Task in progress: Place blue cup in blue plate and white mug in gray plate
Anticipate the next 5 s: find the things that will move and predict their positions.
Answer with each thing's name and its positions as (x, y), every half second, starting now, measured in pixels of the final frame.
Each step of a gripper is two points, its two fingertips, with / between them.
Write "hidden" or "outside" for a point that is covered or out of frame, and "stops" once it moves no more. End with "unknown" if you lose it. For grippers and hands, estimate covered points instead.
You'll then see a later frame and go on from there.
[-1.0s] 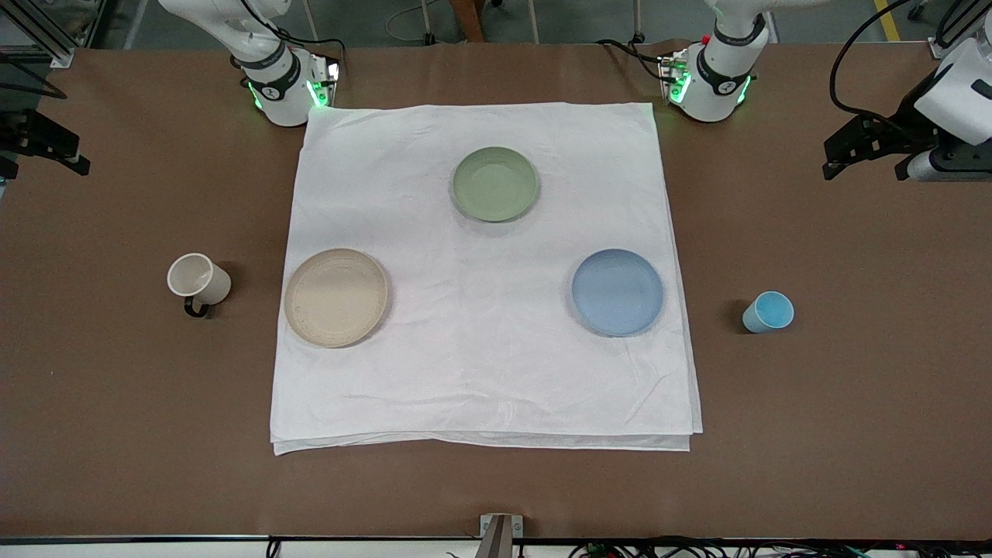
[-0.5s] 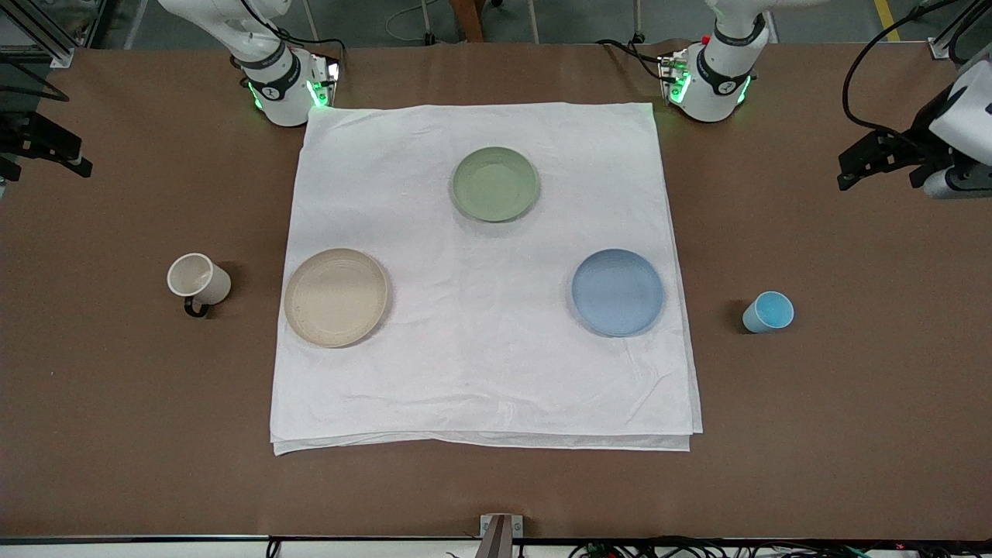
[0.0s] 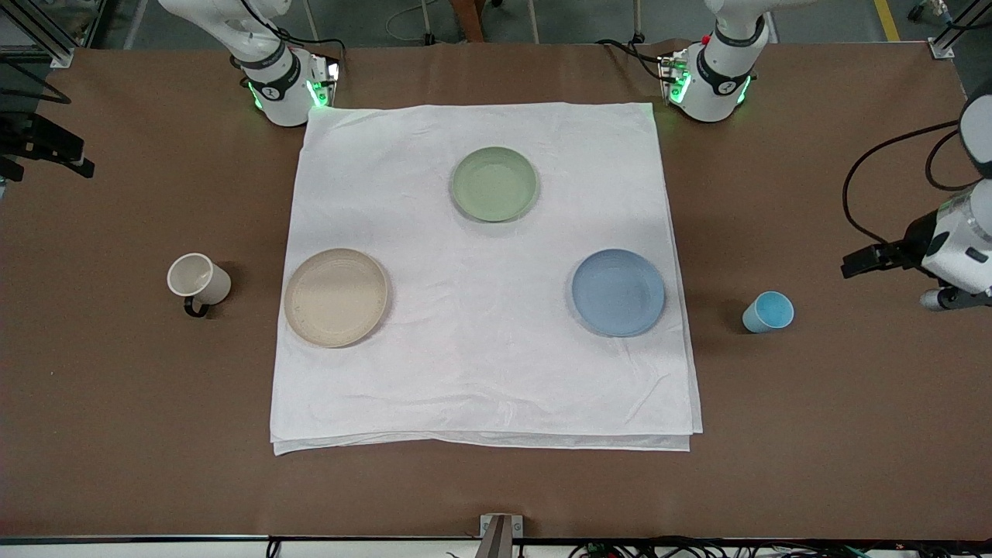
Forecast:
blue cup: (767, 312) (767, 312) (765, 315) (763, 318) (713, 307) (652, 292) (625, 283) (616, 281) stops
white mug with black handle: (198, 282) (198, 282) (198, 282) (198, 282) (201, 279) (207, 277) (219, 281) (274, 281) (316, 282) (327, 285) (330, 282)
robot's left gripper: (846, 274)/(900, 266) (785, 306)/(827, 300) (784, 302)/(801, 299) (793, 313)/(794, 313) (737, 304)/(738, 304) (653, 282)/(654, 281) (632, 275)/(636, 273) (638, 291)/(671, 279) (771, 279)/(825, 264) (851, 220)/(916, 214) (844, 182)/(910, 175)
robot's right gripper: (25, 176)/(91, 172) (48, 269)/(104, 271) (136, 313)/(180, 316) (159, 312)/(199, 316) (180, 300)/(214, 303) (199, 300)/(207, 300) (202, 309)/(206, 310) (278, 306)/(282, 307) (305, 309)/(308, 310) (315, 312)/(318, 313) (323, 308)/(330, 309)

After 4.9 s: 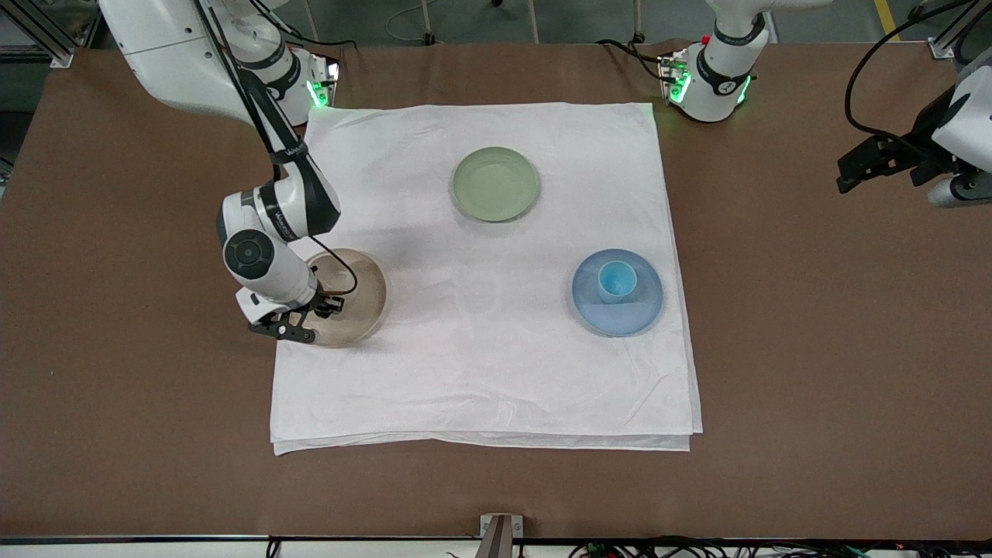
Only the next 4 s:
robot's right gripper: (323, 309)/(327, 310) (310, 307)/(340, 313) (281, 310)/(326, 316) (185, 299)/(236, 299) (85, 251)/(142, 252) (60, 238)/(120, 239) (69, 237)/(128, 237) (65, 208)/(124, 209) (38, 176)/(100, 176)

